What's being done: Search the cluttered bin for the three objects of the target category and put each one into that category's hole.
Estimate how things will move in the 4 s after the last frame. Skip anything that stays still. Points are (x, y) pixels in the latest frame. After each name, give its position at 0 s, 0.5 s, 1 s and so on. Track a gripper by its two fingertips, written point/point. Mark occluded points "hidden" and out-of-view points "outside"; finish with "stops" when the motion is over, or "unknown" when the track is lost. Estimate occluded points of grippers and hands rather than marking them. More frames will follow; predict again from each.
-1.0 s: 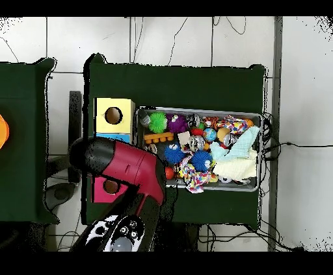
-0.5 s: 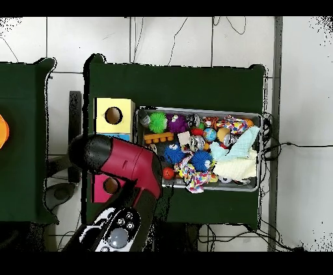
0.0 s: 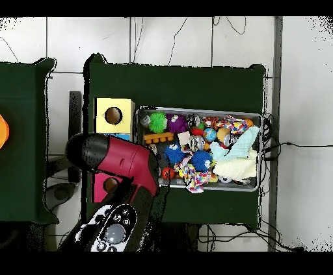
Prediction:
gripper: (122, 157)/(127, 166) (123, 156)/(128, 166) (124, 148)/(129, 158) (123, 148)/(127, 157) (123, 148)/(128, 157) (121, 152)/(125, 162) (119, 146)/(124, 157) (148, 131)/(153, 142) (173, 127)/(178, 138)

